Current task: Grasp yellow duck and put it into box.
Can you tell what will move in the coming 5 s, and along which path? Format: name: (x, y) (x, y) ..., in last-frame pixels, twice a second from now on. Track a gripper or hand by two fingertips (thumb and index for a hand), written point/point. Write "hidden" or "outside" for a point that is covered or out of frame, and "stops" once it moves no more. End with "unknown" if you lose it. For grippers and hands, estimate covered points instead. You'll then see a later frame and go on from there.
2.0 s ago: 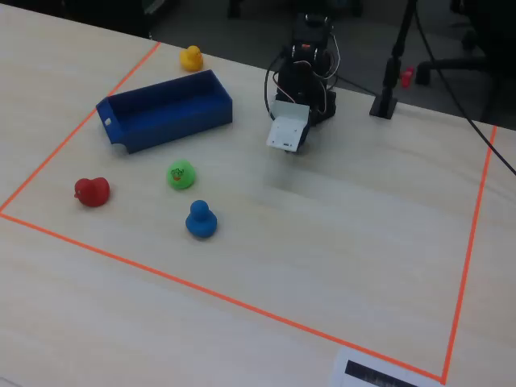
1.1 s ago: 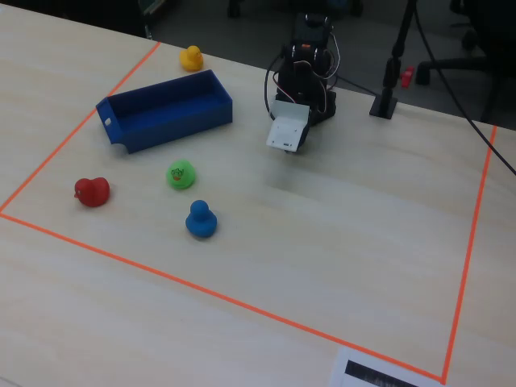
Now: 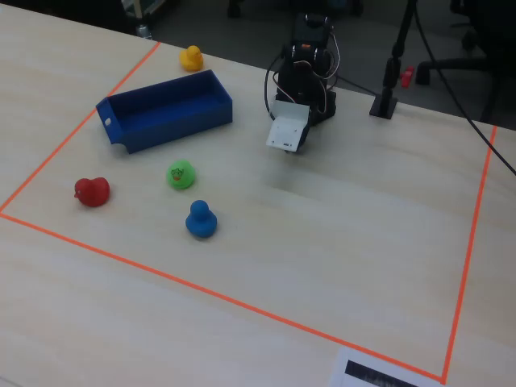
gripper: (289, 154)/(289, 154) (288, 154)/(288, 154) (279, 143)/(279, 143) (183, 79)/(183, 79) outside outside (204, 30)/(174, 33) (205, 46)/(173, 53) (203, 56)/(172, 65) (196, 55)/(184, 59) (197, 55)/(175, 62)

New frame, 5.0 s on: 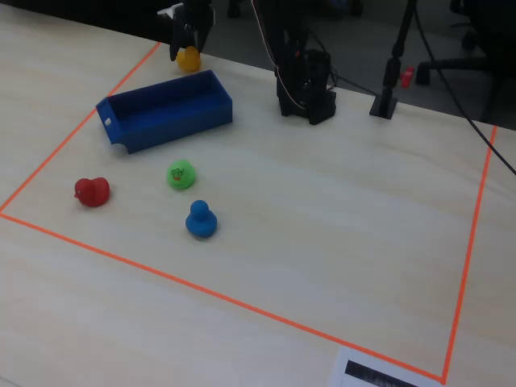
yellow rubber duck: (189, 60) (190, 60) (189, 49) (153, 36) (160, 71) (165, 103) (159, 110) stops
human hand: outside outside outside outside outside outside (20, 73)/(6, 77) (16, 80)/(2, 76) stops
gripper: (197, 55)/(175, 62) (200, 65)/(181, 73) (194, 59)/(189, 60) (144, 38)/(140, 39) (165, 82)/(163, 83) (165, 106)/(159, 113) (157, 104)/(140, 124) (149, 85)/(139, 93) (212, 82)/(212, 82) (279, 130)/(279, 130) (284, 152)/(284, 152)

